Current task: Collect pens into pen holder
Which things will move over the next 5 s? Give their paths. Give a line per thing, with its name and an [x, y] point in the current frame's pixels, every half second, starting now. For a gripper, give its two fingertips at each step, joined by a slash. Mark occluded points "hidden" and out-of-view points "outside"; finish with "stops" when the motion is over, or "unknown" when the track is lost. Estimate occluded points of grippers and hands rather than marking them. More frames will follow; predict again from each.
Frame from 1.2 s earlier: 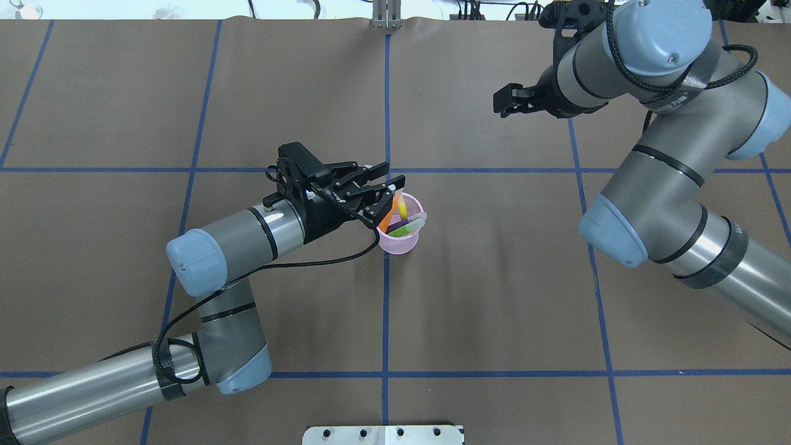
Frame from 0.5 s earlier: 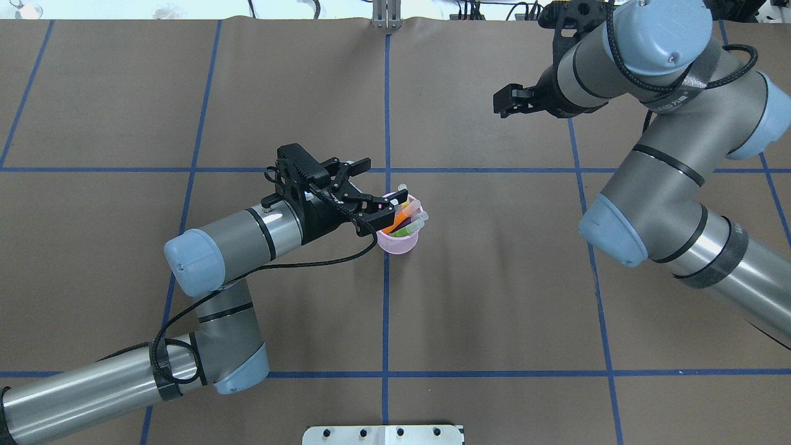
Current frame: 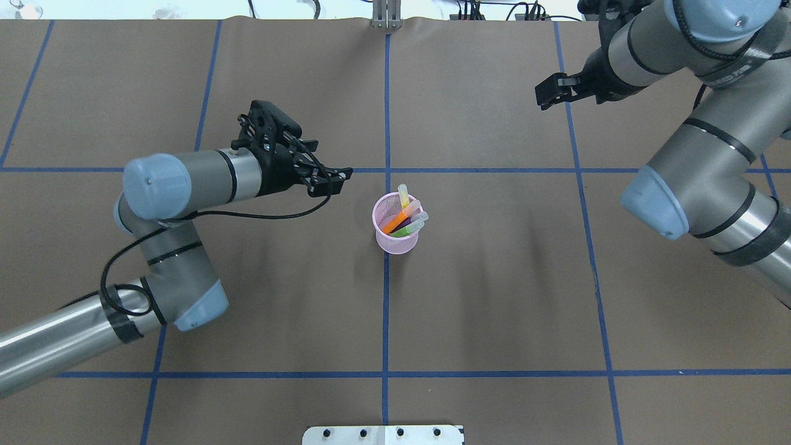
robot's left gripper: [318, 145]/[350, 171] [201, 106]/[235, 126] [37, 83]/[74, 105] outside outside outside outside outside stops
robot's right gripper: [547, 104]/[598, 98] [646, 97]/[696, 84] [761, 131]/outside outside outside outside outside outside outside outside outside

